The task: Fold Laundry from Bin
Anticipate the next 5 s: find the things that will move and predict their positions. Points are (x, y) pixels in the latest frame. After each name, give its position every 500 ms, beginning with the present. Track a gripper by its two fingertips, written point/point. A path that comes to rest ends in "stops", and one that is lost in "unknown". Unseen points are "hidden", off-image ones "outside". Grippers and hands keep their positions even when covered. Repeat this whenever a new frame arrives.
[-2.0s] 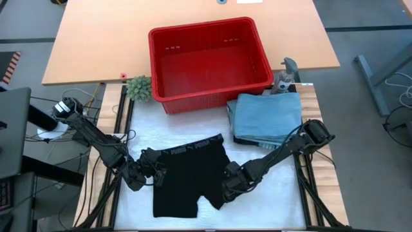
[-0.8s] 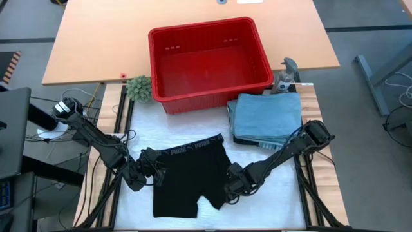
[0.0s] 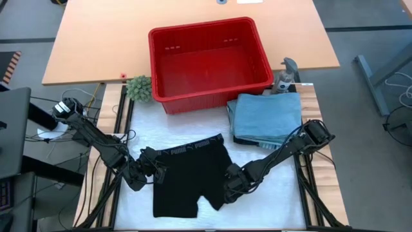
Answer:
robot's left gripper: (168, 166)/(171, 168) (176, 165)/(177, 166) (193, 172)/(193, 172) (200, 179)/(200, 179) (203, 169)/(203, 169) (203, 175)/(203, 175) (177, 171)/(177, 171) (174, 179)/(174, 179) (180, 177)/(180, 177) (178, 178)/(178, 178) (159, 173)/(159, 173)
robot's right gripper: (239, 187)/(239, 187) (231, 189)/(231, 189) (230, 187)/(230, 187) (229, 189)/(229, 189) (223, 186)/(223, 186) (222, 184)/(222, 184) (212, 175)/(212, 175) (204, 172)/(204, 172) (198, 177)/(198, 177) (191, 184)/(191, 184) (195, 183)/(195, 183)

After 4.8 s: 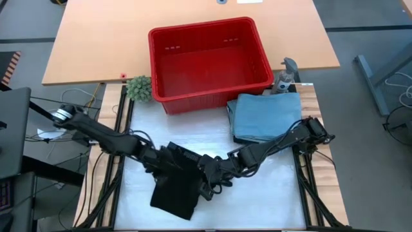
black boxer shorts: (184, 179) (184, 179) (183, 180) (181, 181) (179, 182) (178, 182) (178, 182) stops
robot's left gripper: (165, 176)/(165, 176) (151, 178)/(151, 178) (152, 177)/(152, 177) (153, 175)/(153, 175) (154, 173)/(154, 173) (155, 171)/(155, 171) (155, 168)/(155, 168) (168, 180)/(168, 180) (164, 185)/(164, 185) stops
robot's right gripper: (199, 184)/(199, 184) (190, 179)/(190, 179) (174, 200)/(174, 200) (170, 195)/(170, 195) (171, 193)/(170, 192) (170, 191)/(167, 184) (170, 188)/(166, 179) (172, 183)/(169, 174) (219, 189)/(214, 181) (220, 195)/(214, 186) (214, 203)/(208, 193)

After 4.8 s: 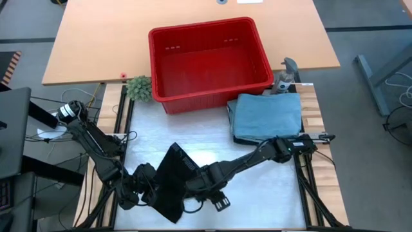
robot's left gripper: (164, 187)/(164, 187) (162, 189)/(162, 189) (162, 189)/(162, 189) (165, 178)/(166, 181) (164, 171)/(166, 179) (163, 172)/(164, 176) (169, 186)/(169, 186) (172, 204)/(172, 204) (165, 211)/(165, 211) (164, 209)/(164, 209) (163, 213)/(163, 213)
robot's right gripper: (216, 200)/(211, 190) (214, 203)/(209, 193) (211, 190)/(211, 190) (213, 185)/(213, 185) (213, 187)/(213, 186) (212, 187)/(212, 187) (213, 184)/(213, 183) (207, 170)/(207, 170) (189, 161)/(189, 160) (181, 152)/(181, 152) (177, 153)/(177, 152)

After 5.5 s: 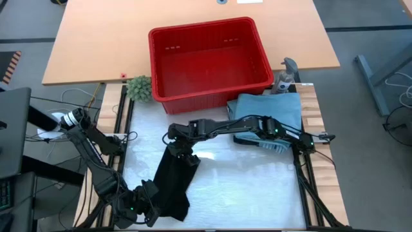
black boxer shorts: (173, 181) (173, 181) (173, 182) (173, 182) (173, 182) (173, 182) (172, 182) (172, 182) (171, 176) (171, 171) (171, 171)
robot's left gripper: (163, 212)/(163, 212) (163, 212)/(163, 212) (162, 211)/(162, 211) (162, 209)/(162, 209) (163, 208)/(163, 208) (163, 207)/(163, 207) (163, 207)/(163, 207) (163, 207)/(163, 207) (163, 196)/(163, 196) (163, 193)/(163, 193) (157, 193)/(160, 196)
robot's right gripper: (177, 155)/(175, 153) (176, 152)/(173, 146) (177, 154)/(173, 144) (170, 162)/(166, 152) (168, 161)/(164, 152) (165, 161)/(162, 151) (170, 161)/(168, 154) (168, 156)/(168, 156) (168, 145)/(167, 144) (165, 141)/(165, 139) (169, 144)/(169, 138)

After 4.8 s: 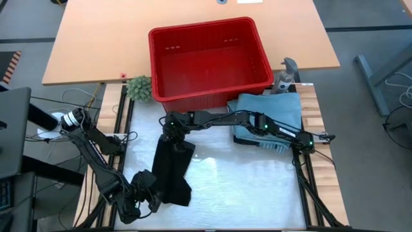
robot's left gripper: (163, 193)/(163, 193) (139, 186)/(144, 189) (151, 186)/(154, 188) (151, 186)/(154, 188) (158, 158)/(161, 161) (159, 141)/(162, 141) (161, 141)/(164, 144) (167, 142)/(171, 145) (167, 141)/(167, 141) (159, 134)/(159, 134) (155, 135)/(155, 135)
robot's right gripper: (167, 142)/(167, 139) (169, 143)/(169, 135) (167, 149)/(163, 140) (167, 145)/(164, 137) (166, 139)/(164, 132) (194, 124)/(192, 114) (208, 131)/(207, 120) (210, 139)/(208, 129) (212, 143)/(211, 133) (202, 157)/(200, 147) (185, 181)/(185, 180)

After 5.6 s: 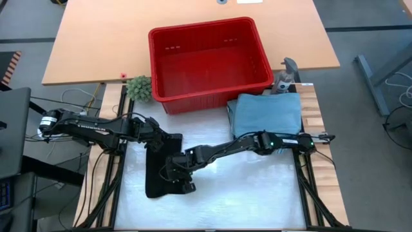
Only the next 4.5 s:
black boxer shorts: (165, 166) (165, 166) (165, 165) (165, 164) (165, 164) (166, 165) (167, 167) (168, 168) (171, 170) (172, 171)
robot's left gripper: (155, 134)/(155, 134) (154, 134)/(154, 135) (152, 135)/(152, 135) (152, 130)/(152, 130) (145, 131)/(150, 136) (158, 149)/(163, 153) (159, 171)/(161, 173) (159, 188)/(159, 188) (155, 188)/(155, 188) (156, 182)/(158, 183)
robot's right gripper: (177, 179)/(177, 179) (179, 175)/(179, 175) (185, 177)/(185, 177) (186, 178)/(186, 178) (186, 179)/(186, 179) (188, 180)/(188, 180) (188, 179)/(188, 179) (189, 179)/(189, 179) (194, 180)/(194, 179) (198, 177)/(198, 174)

